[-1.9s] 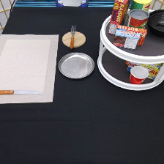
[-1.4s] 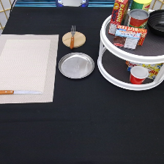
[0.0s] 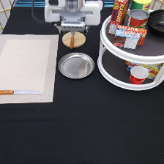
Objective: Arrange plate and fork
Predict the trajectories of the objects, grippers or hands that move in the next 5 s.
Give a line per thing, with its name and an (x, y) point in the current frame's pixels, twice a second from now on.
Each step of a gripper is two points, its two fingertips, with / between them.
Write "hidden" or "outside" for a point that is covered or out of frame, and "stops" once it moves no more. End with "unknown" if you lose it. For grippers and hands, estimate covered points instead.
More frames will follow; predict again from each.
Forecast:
round silver metal plate: (76, 66) (76, 66) (76, 66) (76, 66) (76, 66) (76, 66) (72, 66) (63, 64) (53, 64) (42, 65) (30, 64)
gripper: (64, 33)/(83, 34) (62, 47)/(80, 46) (61, 55)/(79, 54) (63, 60)/(80, 59) (63, 63)/(80, 62) (64, 66)/(81, 65) (61, 66)/(77, 65) (53, 66)/(69, 66) (42, 67)/(59, 68) (31, 67)/(47, 70) (20, 66)/(36, 69)

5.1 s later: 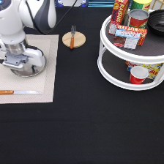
round silver metal plate: (27, 64) (19, 62) stops
gripper: (18, 65)/(34, 69) (9, 63)/(25, 67) (13, 62)/(29, 66) (21, 52)/(38, 55) (31, 41)/(48, 43) (44, 36)/(61, 37) (58, 36)/(74, 35) (67, 36)/(83, 34) (66, 36)/(81, 35) (65, 39)/(80, 38) (65, 41)/(80, 41)

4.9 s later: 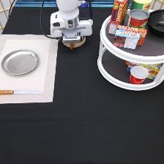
fork with wooden handle: (73, 38) (73, 37) (75, 36) (76, 34) (70, 29) (58, 23) (49, 22) (45, 23) (43, 25) (40, 27) (36, 30)
gripper: (65, 41)/(80, 41) (65, 41)/(80, 41) (69, 43)/(77, 45) (73, 44)/(75, 45) (69, 36)/(72, 37) (55, 30)/(58, 30) (44, 28)/(47, 29) (37, 28)/(40, 29) (32, 28)/(34, 29) (31, 30)/(32, 31) (24, 30)/(25, 32)

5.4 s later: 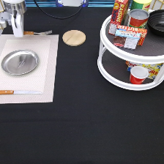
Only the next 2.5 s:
fork with wooden handle: (33, 33) (29, 39) (29, 42) stops
gripper: (22, 32)/(22, 34) (18, 37)/(18, 39) (18, 41)/(17, 43) (18, 41)/(18, 44) (21, 35)/(19, 44) (30, 21)/(31, 30)

